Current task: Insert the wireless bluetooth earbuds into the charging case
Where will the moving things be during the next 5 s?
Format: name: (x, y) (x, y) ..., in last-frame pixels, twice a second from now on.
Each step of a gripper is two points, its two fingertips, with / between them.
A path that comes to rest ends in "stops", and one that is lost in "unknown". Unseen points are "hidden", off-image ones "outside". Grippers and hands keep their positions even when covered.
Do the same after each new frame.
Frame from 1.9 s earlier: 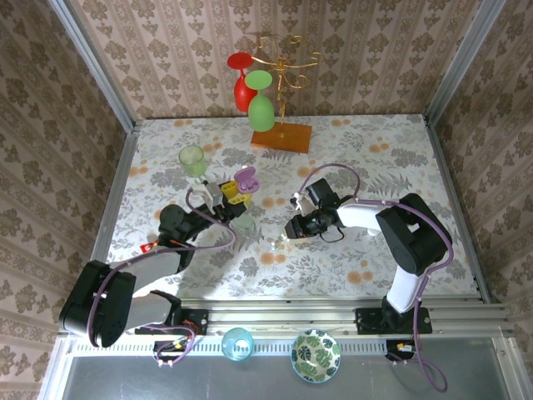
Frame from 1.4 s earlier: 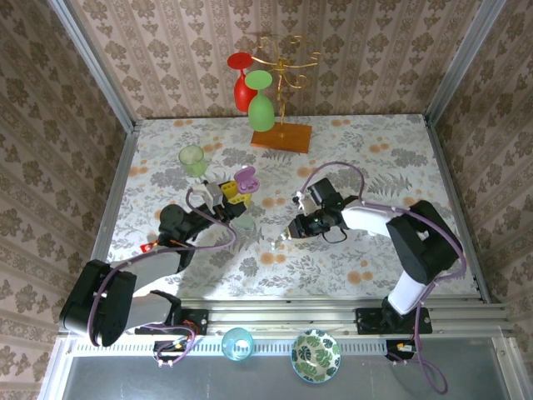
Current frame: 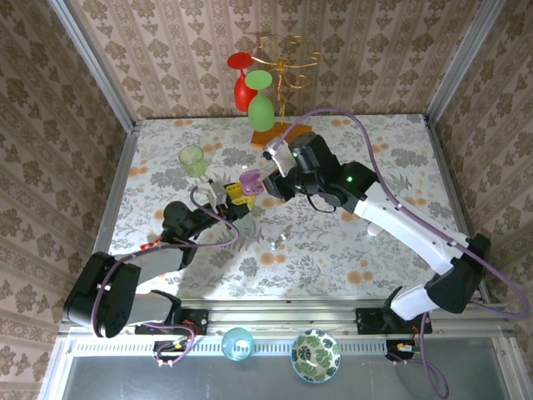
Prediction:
purple charging case: (252, 182) (252, 183) (252, 183) (252, 185) (255, 189) (257, 193) (260, 196) (260, 195) (257, 186) (264, 184) (283, 180)
purple earbud: (259, 185) (257, 188) (257, 190) (257, 191) (260, 194) (262, 197) (265, 199) hidden hidden hidden hidden
robot's left gripper: (249, 188)/(253, 195) (250, 189)/(254, 196) (250, 189)/(254, 196) (249, 189)/(254, 196) (249, 189)/(254, 196) (254, 196)/(257, 204) (257, 197)/(260, 206) (256, 194)/(259, 202) (255, 186)/(259, 194) (257, 185)/(261, 193) (253, 181)/(268, 209)
robot's right gripper: (265, 181)/(269, 178) (260, 183)/(264, 180) (260, 184)/(264, 180) (257, 190)/(264, 183) (257, 189)/(270, 176) (260, 167)/(277, 159) (260, 179)/(277, 172) (268, 186)/(284, 183) (259, 185)/(264, 193) (257, 185)/(257, 189) (285, 176)/(288, 179)

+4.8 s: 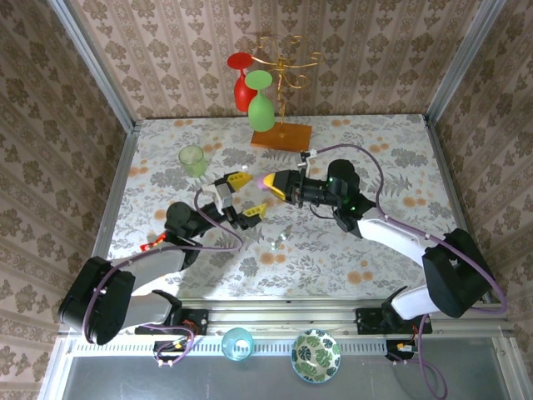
purple charging case: (267, 182) (306, 176) (337, 170) (338, 170) hidden (338, 170) stops
mint green charging case: (243, 221) hidden hidden hidden (243, 221) (243, 221) (243, 221) (244, 221) (247, 219) (251, 217) (285, 202)
robot's left gripper: (252, 178)/(265, 203) (259, 192)/(275, 219) (261, 191)/(279, 216) (252, 189)/(272, 212) (211, 190)/(237, 193) (189, 201)/(213, 194) (189, 204)/(213, 196) (187, 205)/(212, 197) (188, 205)/(212, 197) (190, 200)/(214, 194) (236, 188)/(255, 205)
robot's right gripper: (266, 181)/(267, 184) (317, 176)/(321, 180) (334, 167)/(337, 171) (342, 167)/(355, 183) (299, 184)/(321, 179) (257, 238)/(265, 214) (242, 229)/(249, 212) (242, 228)/(247, 217) (243, 229)/(247, 219) (253, 224)/(257, 214) (288, 205)/(293, 196)

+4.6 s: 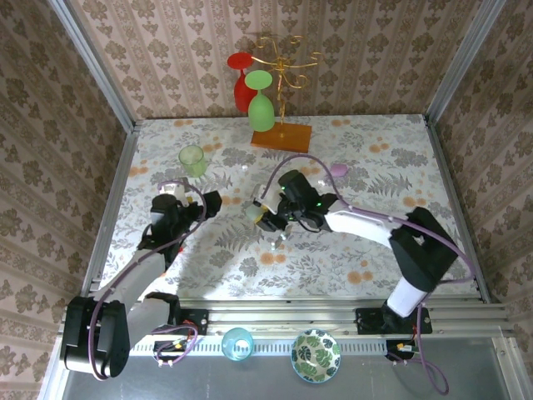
mint green charging case: (255, 212) (292, 199) (295, 213) (291, 215) stops
robot's left gripper: (192, 198)/(216, 193) (251, 192)/(266, 215) (282, 202)/(283, 227) (287, 209)/(286, 228) (288, 211)/(287, 229) (288, 213)/(287, 228) (288, 215)/(287, 228) stops
robot's right gripper: (257, 220)/(261, 211) (292, 207)/(297, 198) (296, 223)/(299, 213) (292, 224)/(294, 214) (290, 225)/(292, 214) (291, 226)/(292, 216) (290, 226)/(291, 216) (290, 227)/(291, 216) (290, 227)/(291, 216) (290, 225)/(294, 205) (293, 212)/(301, 193)

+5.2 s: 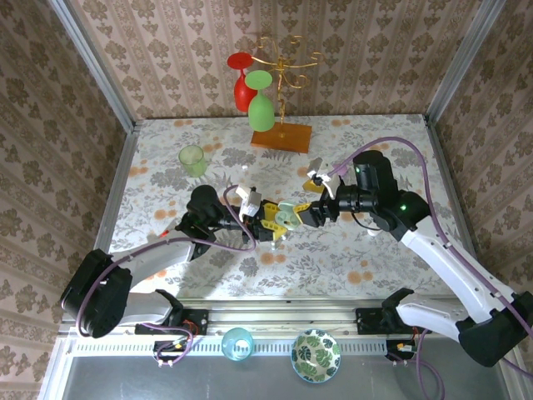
mint green charging case: (287, 216) (274, 201) (263, 189) (264, 190) (264, 191) (262, 190) (261, 192) (260, 192) (260, 192) (250, 188) (245, 184)
robot's left gripper: (287, 217)/(286, 228) (272, 197)/(274, 207) (262, 190)/(266, 200) (263, 192)/(267, 202) (262, 193)/(266, 203) (259, 193)/(264, 202) (258, 195)/(263, 204) (258, 195)/(263, 204) (258, 194)/(262, 204) (248, 190)/(253, 199) (244, 188)/(250, 197)
robot's right gripper: (294, 209)/(304, 188) (305, 196)/(325, 171) (311, 189)/(335, 187) (273, 223)/(289, 222) (265, 225)/(279, 224) (274, 229)/(294, 224) (285, 239)/(300, 231) (291, 235)/(305, 228) (279, 231)/(292, 224) (284, 231)/(292, 226) (278, 233)/(284, 227)

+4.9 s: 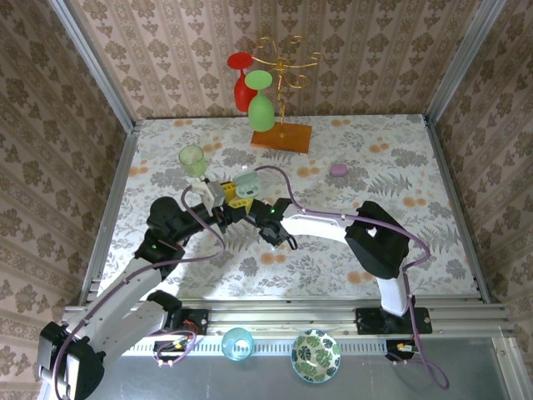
mint green charging case: (246, 184) (245, 184) (245, 184) (245, 183) (247, 182) (251, 183) (258, 187) (267, 195) (272, 200) stops
mint green earbud: hidden hidden hidden hidden hidden hidden (296, 209) (283, 209) (274, 208) stops
robot's left gripper: (245, 188)/(251, 197) (244, 188)/(250, 197) (244, 188)/(250, 197) (244, 187)/(250, 196) (246, 187)/(252, 196) (249, 187)/(255, 195) (256, 190)/(260, 198) (268, 201)/(270, 211) stops
robot's right gripper: (279, 232)/(285, 226) (281, 236)/(286, 230) (280, 234)/(285, 228) (284, 231)/(287, 228) (295, 219)/(299, 218) (302, 218)/(305, 218) (296, 207)/(299, 208) (282, 200)/(283, 199) (277, 204)/(279, 203) (276, 204)/(280, 201) (276, 202)/(285, 197)

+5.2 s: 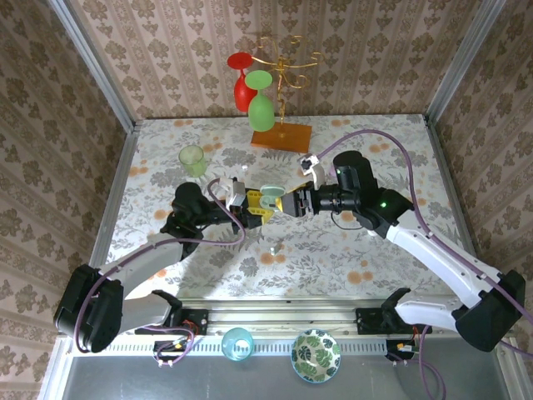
mint green charging case: (272, 198) (252, 179) (248, 178) stops
mint green earbud: (274, 205) (257, 184) (253, 184) stops
mint green earbud: (273, 251) (273, 251) hidden hidden hidden (286, 243) (285, 247) (285, 248) hidden hidden hidden
robot's left gripper: (271, 201)/(272, 210) (251, 184)/(256, 192) (246, 181)/(252, 190) stops
robot's right gripper: (277, 201)/(287, 196) (290, 214)/(303, 211) (272, 245)/(281, 244) (269, 246)/(274, 245) (274, 245)/(276, 244) (285, 234)/(289, 234) (292, 228)/(304, 228) (284, 244)/(292, 244) (269, 245)/(278, 244) (265, 246)/(281, 243) (264, 255)/(279, 255)

